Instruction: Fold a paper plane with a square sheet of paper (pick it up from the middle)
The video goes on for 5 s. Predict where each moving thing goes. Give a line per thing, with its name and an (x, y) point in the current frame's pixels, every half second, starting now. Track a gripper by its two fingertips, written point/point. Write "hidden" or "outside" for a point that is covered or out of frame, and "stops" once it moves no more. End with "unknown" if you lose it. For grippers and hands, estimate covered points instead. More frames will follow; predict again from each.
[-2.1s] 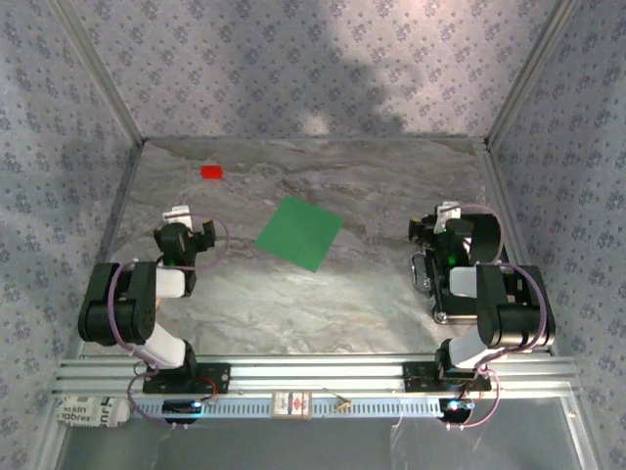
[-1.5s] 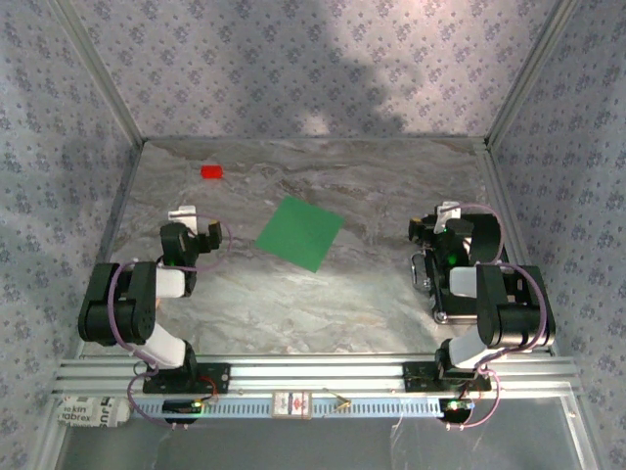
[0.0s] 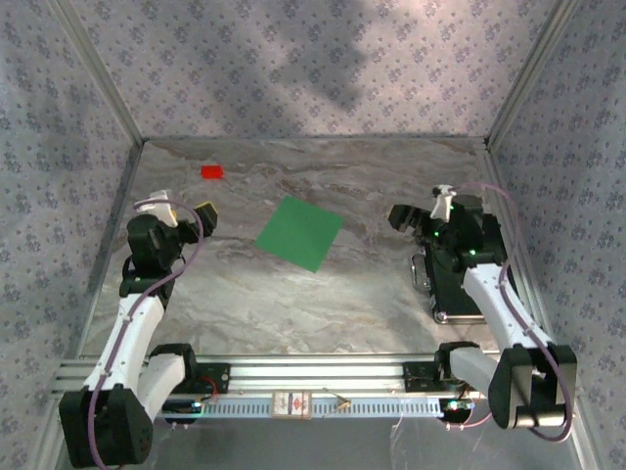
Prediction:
green square paper sheet: (299, 233) (299, 233) (299, 233) (299, 234) (291, 243) (280, 258) (280, 258) (281, 258) (285, 261) stops
robot's left gripper: (176, 213)/(208, 205) (223, 224)/(250, 216) (273, 225)/(304, 223) (291, 228)/(317, 227) (282, 245)/(307, 241) (266, 259)/(299, 254) (266, 242)/(298, 241) (270, 254)/(300, 254) (274, 259)/(303, 260) (278, 260)/(308, 260) (276, 258)/(307, 257)
robot's right gripper: (393, 210)/(419, 218) (368, 216)/(394, 228) (372, 217)/(399, 230) (371, 224)/(398, 238) (370, 226)/(396, 241) (375, 221)/(401, 235) (370, 223)/(396, 236) (362, 224)/(388, 236) (359, 226)/(386, 238) (356, 229)/(384, 240) (351, 231)/(379, 241)

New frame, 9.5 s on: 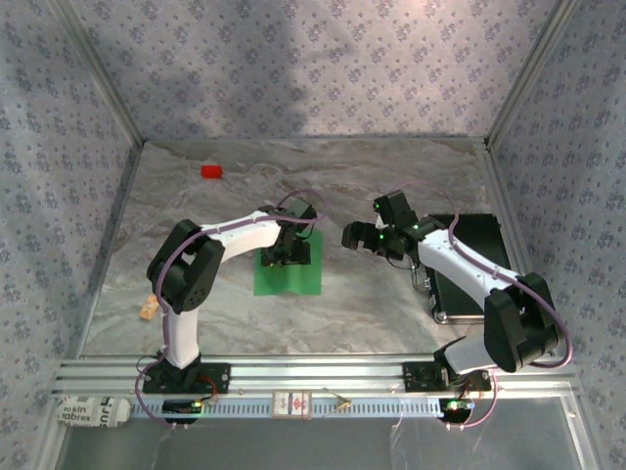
green square paper sheet: (288, 261) (305, 259) (322, 257) (329, 258) (320, 263) (312, 264) stops
robot's left gripper: (275, 263)/(301, 262) (288, 263)/(301, 262) (317, 251)/(327, 248) (320, 260)/(328, 254) (307, 267)/(318, 261) (294, 266)/(310, 260) (290, 265)/(305, 260) (288, 268)/(303, 264) stops
robot's right gripper: (348, 240)/(378, 248) (361, 225)/(393, 236) (373, 226)/(405, 240) (364, 226)/(391, 241) (355, 236)/(379, 249) (350, 239)/(374, 251) (345, 240)/(368, 251) (344, 241)/(367, 252) (344, 242)/(366, 252) stops

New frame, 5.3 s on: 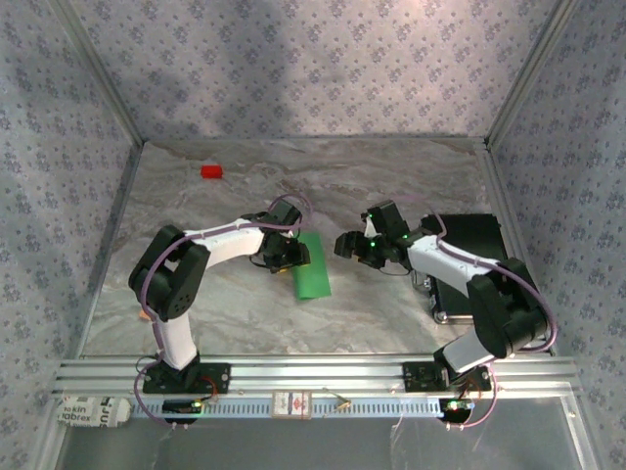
robot's left gripper: (287, 270)/(304, 266) (287, 270)/(305, 266) (287, 271)/(305, 266) (287, 271)/(305, 266) (287, 271)/(305, 267) (287, 271)/(305, 267) (288, 264)/(309, 258) (305, 254)/(307, 253) (304, 264)/(304, 264) (301, 268)/(301, 268) (297, 258)/(297, 258)
robot's right gripper: (337, 250)/(355, 257) (335, 251)/(352, 258) (335, 253)/(349, 258) (328, 257)/(331, 258) (317, 263)/(317, 263) stops

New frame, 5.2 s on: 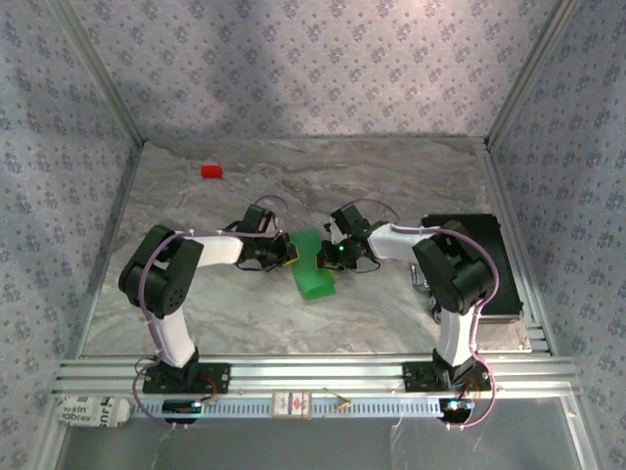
robot's left gripper: (297, 258)/(297, 258) (294, 252)/(294, 252) (293, 250)/(293, 250) (294, 245)/(294, 245) (291, 242)/(291, 242) (289, 239)/(289, 239) (286, 234)/(286, 234) (279, 229)/(280, 229) (300, 250)/(300, 249) (302, 267)/(303, 267) (300, 273)/(301, 272)

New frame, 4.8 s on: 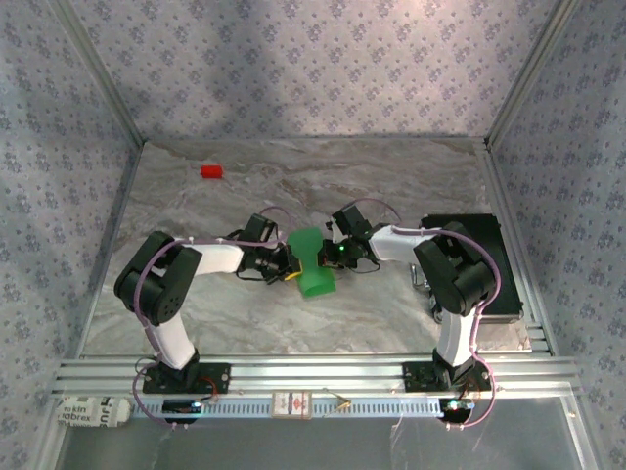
robot's left gripper: (300, 273)/(301, 273) (302, 264)/(303, 263) (309, 263)/(311, 262) (310, 275)/(311, 274) (307, 280)/(308, 279) (312, 277)/(314, 276) (309, 290)/(311, 289) (308, 288)/(310, 287) (307, 296)/(308, 296) (303, 304)/(304, 304) (304, 275)/(305, 274)

